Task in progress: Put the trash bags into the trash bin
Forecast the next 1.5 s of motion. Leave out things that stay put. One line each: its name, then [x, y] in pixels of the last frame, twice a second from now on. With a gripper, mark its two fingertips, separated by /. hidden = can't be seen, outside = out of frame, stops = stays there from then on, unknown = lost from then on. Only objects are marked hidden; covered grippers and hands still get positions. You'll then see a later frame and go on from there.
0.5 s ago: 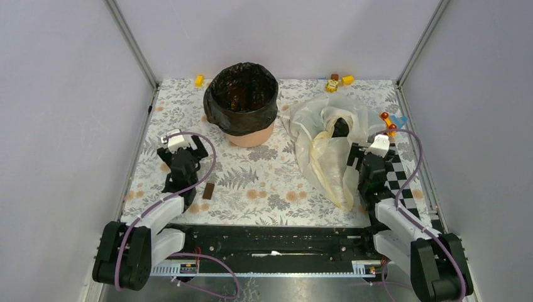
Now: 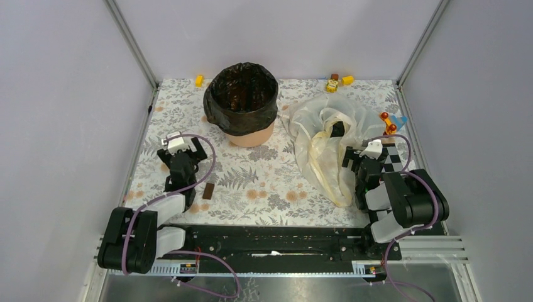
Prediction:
robot's left gripper: [175, 150]/[197, 143] [181, 149]/[203, 144] [185, 144]/[207, 142] [186, 142]/[208, 140]

